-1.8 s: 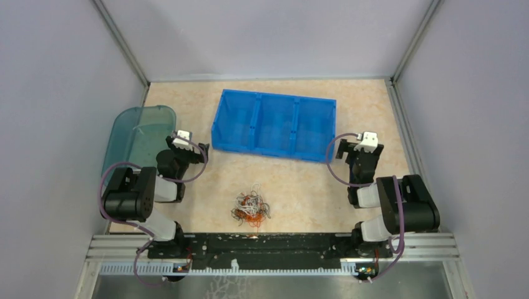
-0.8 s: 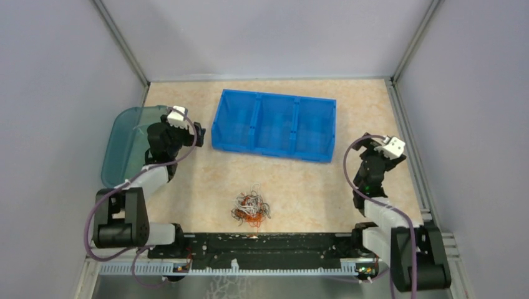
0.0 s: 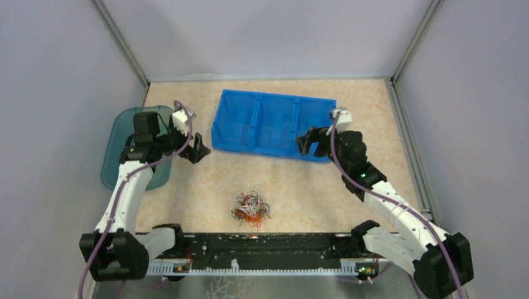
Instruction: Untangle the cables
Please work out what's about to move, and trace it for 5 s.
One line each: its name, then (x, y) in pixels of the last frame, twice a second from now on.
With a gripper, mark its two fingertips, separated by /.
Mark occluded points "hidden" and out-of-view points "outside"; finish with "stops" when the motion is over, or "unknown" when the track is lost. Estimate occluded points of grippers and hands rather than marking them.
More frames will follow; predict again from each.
tangled orange, black and white cable bundle: (250, 208) (250, 208) (250, 208) (250, 208) (250, 208) (247, 193) (246, 190) (248, 195) (245, 184) (241, 195) (236, 201)
white cable: (250, 205) (250, 205) (250, 205) (250, 205) (250, 201) (246, 185) (243, 181) (245, 185) (240, 174) (239, 173) (233, 166)
white cable: (250, 206) (250, 206) (250, 206) (250, 206) (250, 204) (247, 188) (245, 185) (247, 189) (241, 180) (242, 193) (239, 199)
robot's left gripper: (194, 138)/(210, 150) (227, 169)/(234, 185) (238, 182)/(240, 198) (241, 186)/(241, 194) (242, 185)/(242, 185) (241, 171)/(241, 171) (240, 165)/(240, 165) (237, 163)/(237, 163) (236, 157)/(236, 157) (233, 146)/(233, 146) (227, 128)/(227, 128)
robot's right gripper: (297, 137)/(318, 134) (279, 160)/(294, 153) (280, 163)/(294, 157) (280, 162)/(290, 156) (279, 162)/(288, 157) (258, 171)/(269, 157) (236, 178)/(246, 164) (240, 158)/(251, 150) (233, 153)/(246, 145) (226, 161)/(239, 152) (225, 177)/(238, 168)

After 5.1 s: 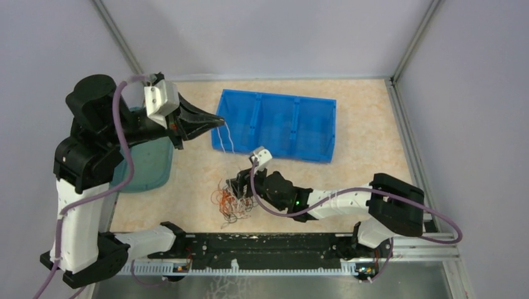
tangled orange, black and white cable bundle: (234, 202) (240, 210) (241, 200) (243, 199) (246, 203) (251, 205) (271, 201) stops
white cable: (231, 163) (219, 127) (202, 91) (166, 61) (104, 65) (82, 74) (51, 120) (62, 143) (176, 134) (220, 118) (222, 105)
white cable: (237, 199) (241, 203) (239, 185) (238, 182) (242, 185) (248, 188) (275, 190) (279, 191) stops
robot's left gripper: (224, 121)/(224, 121) (195, 75)/(195, 75) (147, 28)/(147, 28) outside outside outside outside outside (192, 65)/(193, 66) (203, 69)/(203, 69) (190, 14)/(190, 14)
robot's right gripper: (227, 180)/(239, 172) (232, 188)/(244, 180) (233, 189)/(245, 182) (237, 191)/(243, 187) (242, 194)/(249, 191) (249, 195)/(256, 193) (281, 184)/(289, 186) (275, 175)/(291, 173) (249, 164)/(265, 152) (236, 158)/(251, 146) (243, 160)/(259, 150)

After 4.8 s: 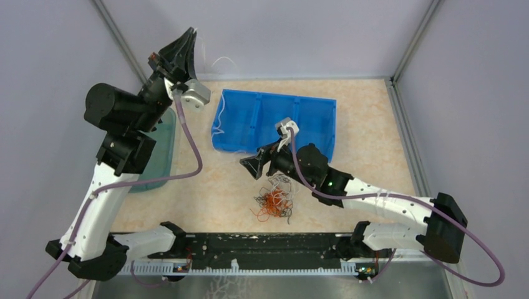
white cable: (219, 103) (228, 107) (236, 110) (232, 101) (230, 106) (233, 116) (233, 121) (234, 126) stops
robot's left gripper: (194, 30)/(194, 30) (199, 8)/(199, 8) (219, 11)/(219, 11) outside (222, 22)/(223, 22) (227, 66)/(227, 67) (224, 97)/(224, 97) (228, 65)/(228, 65) (231, 97)/(231, 97) (233, 117)/(233, 117) (235, 100)/(244, 112)
robot's right gripper: (241, 159)/(257, 148) (245, 158)/(261, 149) (254, 160)/(270, 152) (256, 159)/(272, 152) (262, 162)/(278, 155) (266, 161)/(281, 155) (269, 161)/(285, 157) (271, 159)/(286, 155) stops

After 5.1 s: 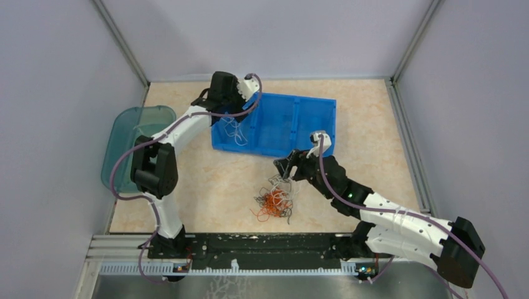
tangled orange, black and white cable bundle: (274, 201) (274, 201) (274, 201) (274, 200) (271, 197) (263, 195) (259, 196) (258, 196) (254, 198) (250, 200) (246, 199)
white cable: (279, 191) (279, 191) (279, 191) (279, 189) (272, 184) (257, 183) (252, 184) (252, 179) (252, 168) (251, 156) (246, 136)
robot's left gripper: (233, 95)/(246, 112) (224, 98)/(238, 118) (222, 135)/(232, 155) (223, 135)/(232, 155) (228, 146)/(235, 166) (242, 154)/(244, 172) (245, 169)/(245, 174) (245, 166)/(245, 166) (247, 159)/(247, 159) (246, 157)/(246, 157) (242, 121)/(242, 121)
robot's right gripper: (275, 160)/(291, 158) (280, 172)/(296, 171) (287, 173)/(297, 173) (287, 175)/(289, 175) (278, 164)/(278, 164) (253, 168)/(254, 168) (246, 172)/(246, 172) (248, 176)/(254, 169) (244, 171)/(252, 160) (232, 171)/(237, 163) (240, 186)/(244, 183)

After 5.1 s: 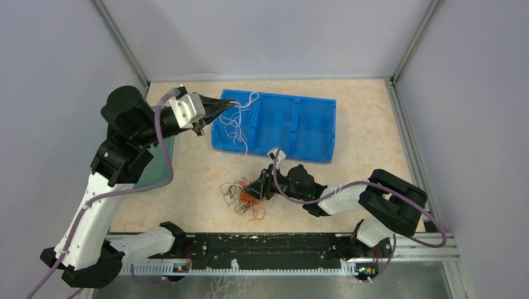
tangled orange, black and white cable bundle: (244, 198) (236, 185) (230, 179) (234, 185) (243, 188) (237, 198) (232, 204) stops
white cable: (242, 125) (216, 96) (202, 79) (208, 82) (207, 80) (190, 86) (194, 90) (242, 83) (233, 107) (233, 107) (236, 116)
robot's left gripper: (235, 102)/(235, 102) (197, 39)/(197, 39) (175, 23)/(175, 23) (187, 33)/(187, 33) (190, 26)/(190, 26) outside (186, 16)/(186, 16) (220, 57)/(220, 57) (230, 68)/(230, 68) (217, 64)/(217, 64) (231, 89)/(231, 89)
robot's right gripper: (242, 189)/(246, 186) (241, 191)/(248, 186) (239, 171)/(249, 159) (215, 157)/(225, 146) (214, 172)/(218, 168) (230, 195)/(233, 192) (229, 179)/(238, 173) (248, 167)/(260, 161) (265, 160)/(278, 156) stops

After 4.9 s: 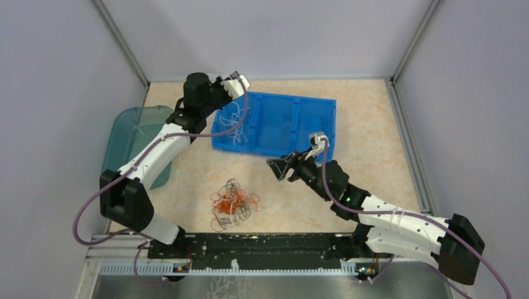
tangled orange, black and white cable bundle: (232, 204) (232, 204) (232, 204) (232, 204) (232, 204) (233, 204) (237, 200) (243, 192) (259, 188) stops
robot's left gripper: (230, 85)/(230, 85) (236, 107)/(237, 108) (226, 91)/(239, 107) (217, 140)/(224, 161) (232, 191)/(227, 214) (236, 186)/(230, 208) (222, 170)/(222, 195) (214, 166)/(217, 192) (232, 183)/(231, 208) (243, 189)/(243, 210) (247, 188)/(248, 196)
robot's right gripper: (268, 159)/(281, 155) (270, 157)/(283, 154) (270, 159)/(283, 155) (255, 177)/(267, 171) (254, 180)/(264, 175) (258, 179)/(269, 174) (229, 187)/(240, 175) (237, 186)/(238, 186) (264, 180)/(264, 180) (267, 179)/(268, 179) (268, 179)/(269, 179)

